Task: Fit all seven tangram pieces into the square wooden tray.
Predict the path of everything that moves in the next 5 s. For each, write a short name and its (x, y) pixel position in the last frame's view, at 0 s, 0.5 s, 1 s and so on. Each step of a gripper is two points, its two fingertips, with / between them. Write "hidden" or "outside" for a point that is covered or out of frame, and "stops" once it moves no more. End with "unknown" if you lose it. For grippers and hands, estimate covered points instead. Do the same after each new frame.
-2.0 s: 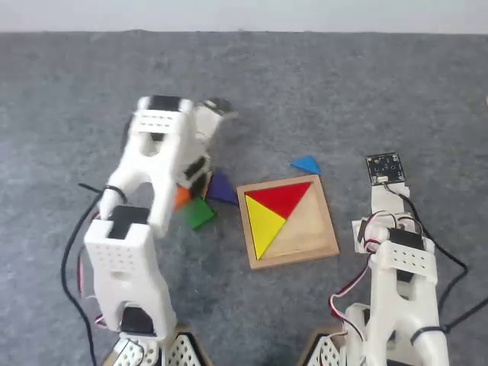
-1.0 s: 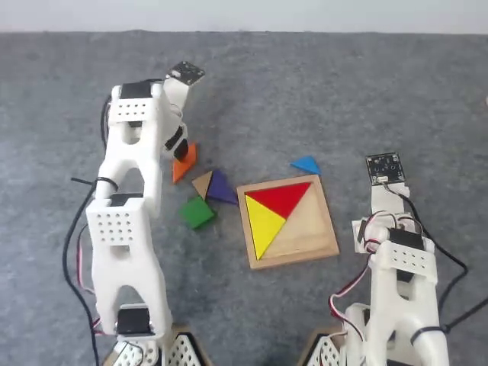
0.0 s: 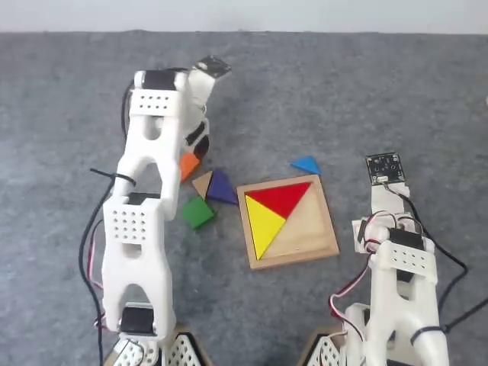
orange parallelogram: (189, 162) (187, 162) (180, 161) (179, 161) (178, 161) (176, 159) (186, 147) (172, 153) stops
left gripper: (187, 151)/(199, 159) (182, 158)/(197, 172) (173, 158)/(191, 175) (173, 157)/(192, 170) (173, 155)/(192, 166) (172, 153)/(189, 162) (185, 143)/(202, 152) (174, 143)/(192, 151) (176, 145)/(195, 153) (176, 147)/(194, 155) (173, 149)/(192, 157)

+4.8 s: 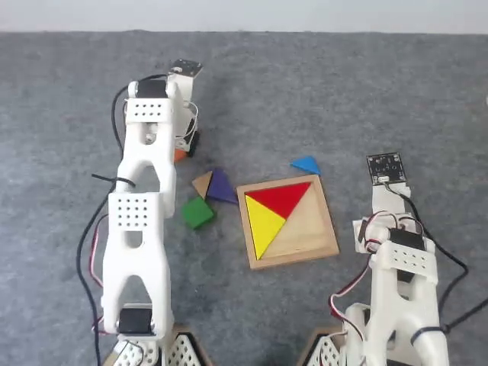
orange parallelogram: (175, 153) (176, 156) (179, 158) (181, 157) (178, 166) (175, 178) (172, 179) (172, 180) (172, 180) (173, 181) (176, 179)
left gripper: (174, 148)/(191, 156) (173, 150)/(194, 159) (173, 152)/(198, 160) (177, 150)/(199, 157) (173, 157)/(189, 166) (164, 165)/(181, 174) (161, 163)/(182, 172) (161, 168)/(184, 176) (161, 172)/(185, 180) (165, 175)/(187, 182) (168, 170)/(186, 177)

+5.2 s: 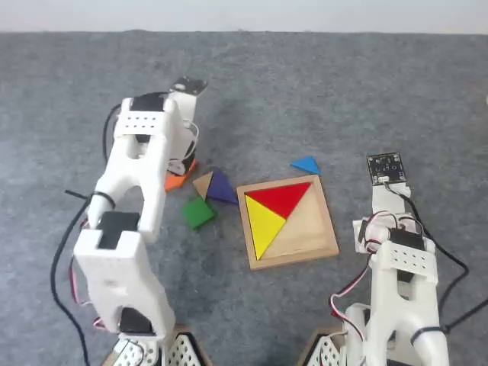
orange parallelogram: (178, 176) (177, 177) (178, 179) (186, 167) (226, 169) (286, 197) (301, 207) (304, 207) (305, 205) (302, 201) (303, 199)
left gripper: (169, 166)/(185, 175) (169, 169)/(188, 181) (172, 172)/(190, 185) (182, 162)/(199, 173) (224, 163)/(241, 173) (282, 191)/(299, 202) (296, 200)/(313, 210) (300, 199)/(317, 209) (297, 193)/(315, 199) (294, 188)/(311, 194) (292, 181)/(309, 187)
right gripper: (377, 233)/(388, 234) (377, 233)/(388, 234) (377, 233)/(388, 234) (381, 234)/(392, 235) (391, 237)/(402, 239) (412, 239)/(422, 242) stops

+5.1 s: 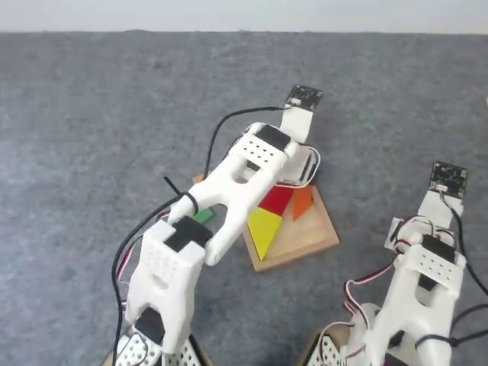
orange parallelogram: (303, 198) (303, 198) (303, 198) (303, 198) (303, 201) (303, 208) (302, 212) stops
left gripper: (291, 180)/(309, 185) (290, 179)/(308, 185) (289, 178)/(308, 184) (288, 176)/(305, 181) (287, 178)/(303, 184) (292, 186)/(306, 193) (296, 203)/(309, 211) (291, 200)/(305, 208) (290, 197)/(307, 205) (289, 195)/(304, 203) (274, 216)/(287, 225)

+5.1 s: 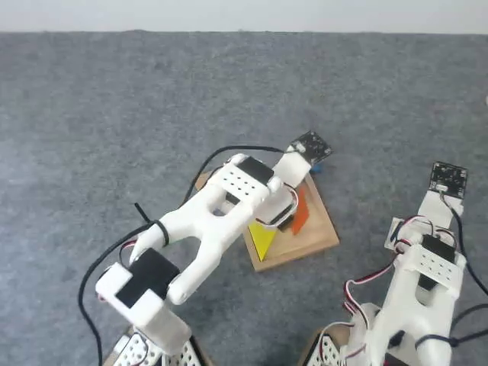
orange parallelogram: (300, 211) (307, 210) (310, 195) stops
left gripper: (271, 221)/(283, 230) (280, 208)/(293, 217) (282, 188)/(295, 196) (254, 174)/(268, 183) (192, 180)/(207, 191) (192, 182)/(209, 191) (192, 183)/(210, 192) (192, 181)/(210, 189) (192, 176)/(209, 183) (246, 195)/(263, 201) (292, 210)/(309, 216)
right gripper: (413, 238)/(424, 242) (413, 238)/(424, 242) (413, 238)/(424, 242) (412, 238)/(423, 241) (408, 236)/(419, 239) (406, 234)/(417, 237) (404, 232)/(415, 236) (403, 232)/(414, 235) (403, 232)/(414, 235) (411, 235)/(421, 238) (417, 238)/(428, 241)

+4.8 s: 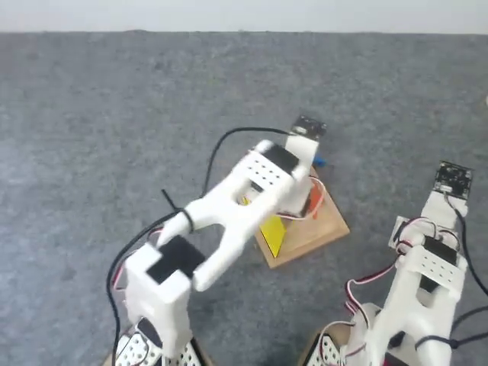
green square: hidden (195, 214) (195, 214) (195, 214) (195, 214) (195, 214) (196, 215) (193, 212) hidden (291, 241) (303, 233)
left gripper: (287, 210)/(303, 216) (300, 210)/(317, 215) (298, 202)/(325, 204) (251, 173)/(272, 179) (184, 189)/(202, 197) (170, 208)/(194, 223) (185, 212)/(210, 233) (185, 210)/(204, 226) (237, 219)/(255, 231) (282, 239)/(300, 256) (296, 234)/(314, 249)

